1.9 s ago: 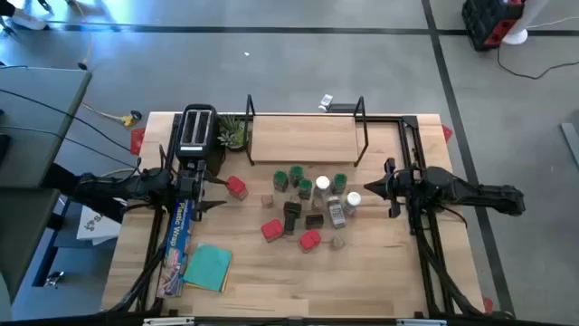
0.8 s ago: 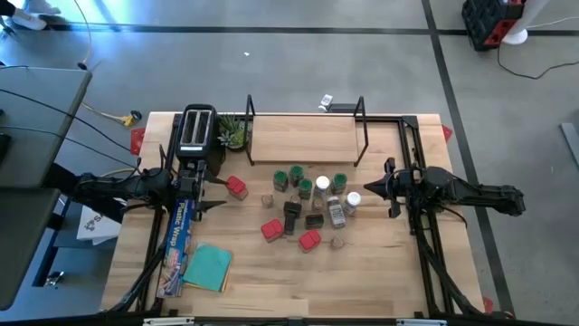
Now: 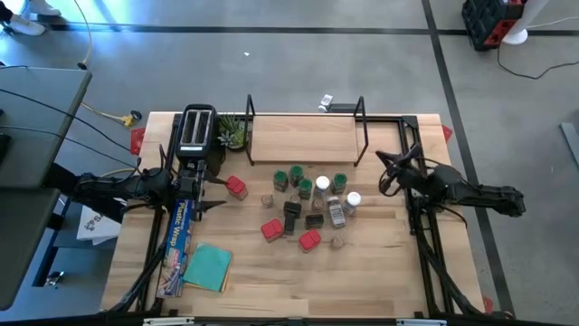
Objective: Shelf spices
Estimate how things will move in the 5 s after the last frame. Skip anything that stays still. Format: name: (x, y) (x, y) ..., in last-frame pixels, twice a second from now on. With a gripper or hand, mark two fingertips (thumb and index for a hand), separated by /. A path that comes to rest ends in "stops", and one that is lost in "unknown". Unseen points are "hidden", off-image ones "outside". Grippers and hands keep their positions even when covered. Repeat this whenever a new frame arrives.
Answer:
robot's right gripper: (376, 152)/(376, 152) (359, 176)/(359, 176) (358, 161)/(358, 161) (362, 148)/(362, 148) (340, 154)/(340, 154) (336, 178)/(338, 169) (340, 185)/(340, 168) (338, 183)/(339, 173) (334, 130)/(337, 120) (338, 117)/(341, 108) (342, 118)/(345, 110)

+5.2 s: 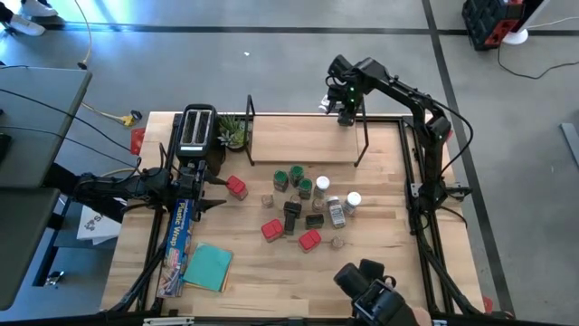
robot's right gripper: (345, 117)/(348, 106) (346, 117)/(349, 106) (347, 119)/(349, 107) (348, 119)/(349, 107) (347, 118)/(349, 106) (349, 119)/(350, 107) (353, 112)/(353, 99) (330, 140)/(330, 127) (302, 186)/(303, 173) (303, 190)/(305, 173) (303, 192)/(305, 178)

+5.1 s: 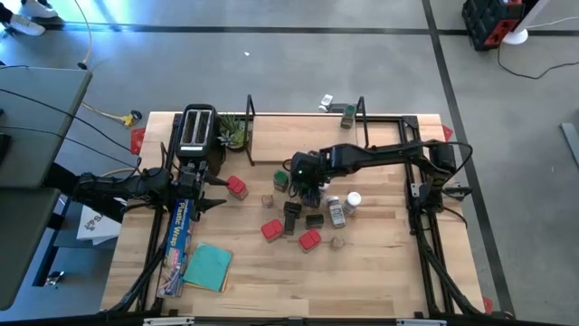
robot's right gripper: (303, 191)/(304, 179) (306, 168)/(307, 156) (321, 116)/(324, 106) (323, 126)/(325, 117) (338, 136)/(339, 127) (332, 130)/(334, 121) (340, 138)/(342, 129) (343, 138)/(345, 125) (343, 123)/(346, 107) (349, 108)/(354, 100) (347, 109)/(354, 96)

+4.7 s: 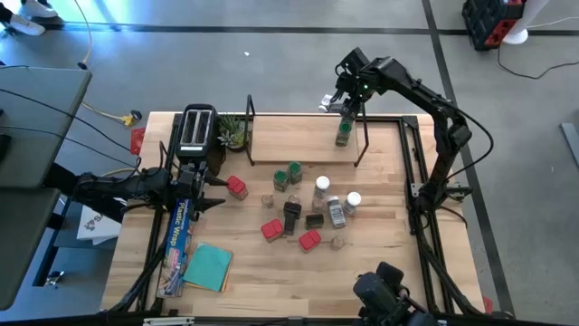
hand on the right: outside outside (385, 304)/(398, 281) (384, 306)/(397, 284) (379, 310)/(392, 290) (378, 311)/(390, 291) (377, 310)/(389, 290) (375, 309)/(387, 288) (375, 309)/(386, 287) (376, 310)/(389, 287) (380, 322)/(393, 310)
robot's right gripper: (348, 106)/(352, 97) (347, 114)/(353, 99) (347, 116)/(353, 101) (349, 115)/(352, 106) (345, 116)/(348, 107) (342, 116)/(346, 108) (341, 116)/(346, 106) (339, 117)/(342, 106) (340, 117)/(344, 105) (340, 116)/(344, 103) (346, 128)/(348, 114)

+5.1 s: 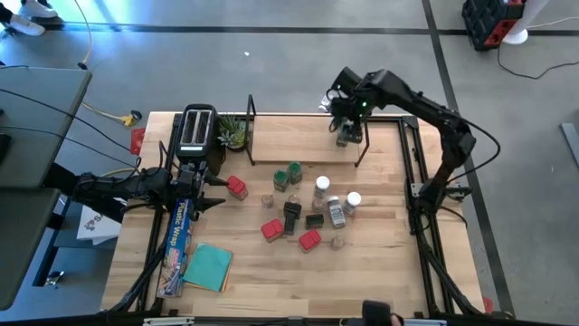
hand on the right: (381, 324)/(394, 316) (380, 324)/(393, 311) (376, 324)/(388, 310) (373, 324)/(383, 310) (372, 324)/(382, 304) (372, 324)/(382, 303) (372, 324)/(383, 301) (373, 324)/(383, 305) outside outside outside
robot's right gripper: (346, 132)/(348, 118) (345, 133)/(348, 119) (342, 135)/(345, 122) (342, 133)/(342, 123) (343, 130)/(342, 120) (342, 130)/(342, 119) (342, 130)/(341, 117) (340, 125)/(340, 111) (308, 160)/(307, 146) (280, 175)/(282, 161) (286, 173)/(289, 159)

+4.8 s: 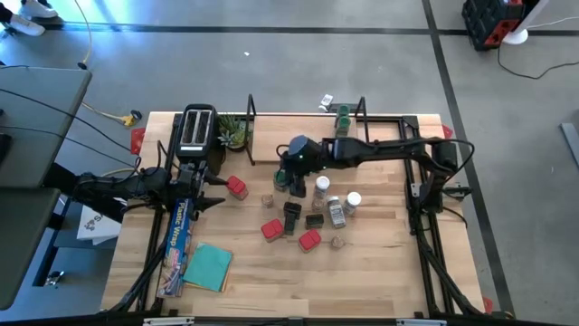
green-capped spice jar: hidden hidden hidden hidden (308, 168) (302, 177) (302, 181) (302, 181) (302, 181) hidden hidden
robot's left gripper: (228, 184)/(225, 200) (228, 184)/(225, 200) (228, 184)/(225, 200) (228, 184)/(225, 200) (228, 184)/(225, 200) (228, 184)/(225, 200) (228, 184)/(225, 200) (227, 183)/(224, 199) (225, 176)/(220, 188) (229, 171)/(232, 182) (239, 176)/(244, 188)
robot's right gripper: (282, 180)/(283, 166) (291, 174)/(294, 160) (294, 172)/(298, 159) (312, 168)/(317, 154) (307, 159)/(317, 150) (295, 170)/(302, 160) (290, 185)/(292, 171) (284, 172)/(286, 159) (285, 197)/(285, 184) (282, 197)/(281, 182) (285, 186)/(287, 173)

